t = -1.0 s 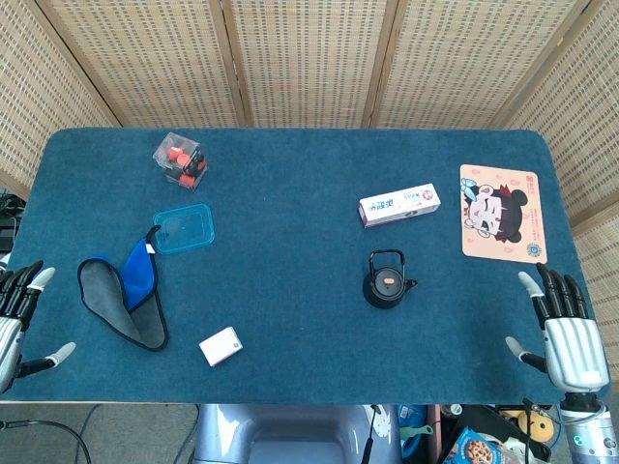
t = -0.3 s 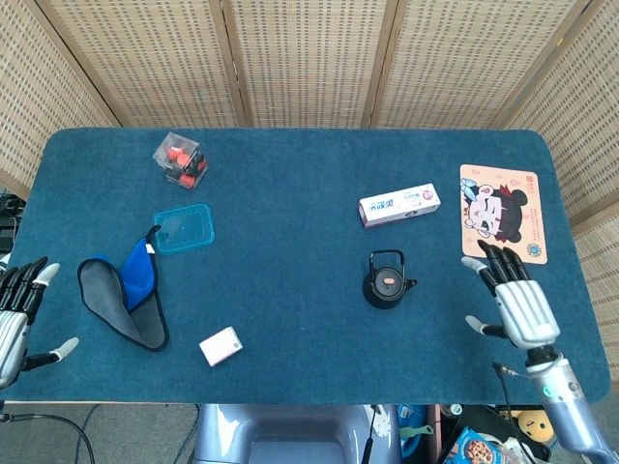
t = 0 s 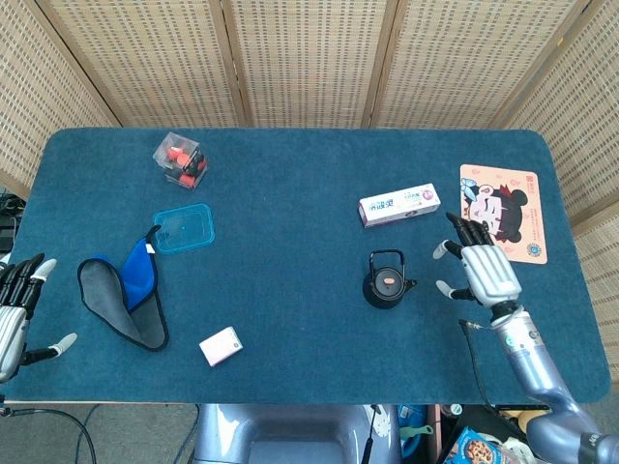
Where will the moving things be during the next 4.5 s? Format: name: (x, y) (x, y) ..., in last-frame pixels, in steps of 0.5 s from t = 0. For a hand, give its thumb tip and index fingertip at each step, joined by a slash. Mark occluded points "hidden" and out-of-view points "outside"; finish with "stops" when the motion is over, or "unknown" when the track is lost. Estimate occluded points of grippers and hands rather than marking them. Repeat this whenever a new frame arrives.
black teapot lid with orange knob: (388, 282) (388, 282) (388, 282) (388, 282) (388, 282) (387, 282) (391, 298) (404, 332) (409, 334) (409, 334)
right robot hand: (437, 282)/(434, 256) (406, 283)/(404, 266) (397, 287)/(395, 272) (389, 287)/(387, 274) (390, 287)/(389, 276) (390, 285)/(389, 276) (395, 301)/(393, 292) (408, 338)/(402, 320) (419, 351)/(404, 295) (441, 342)/(431, 281)

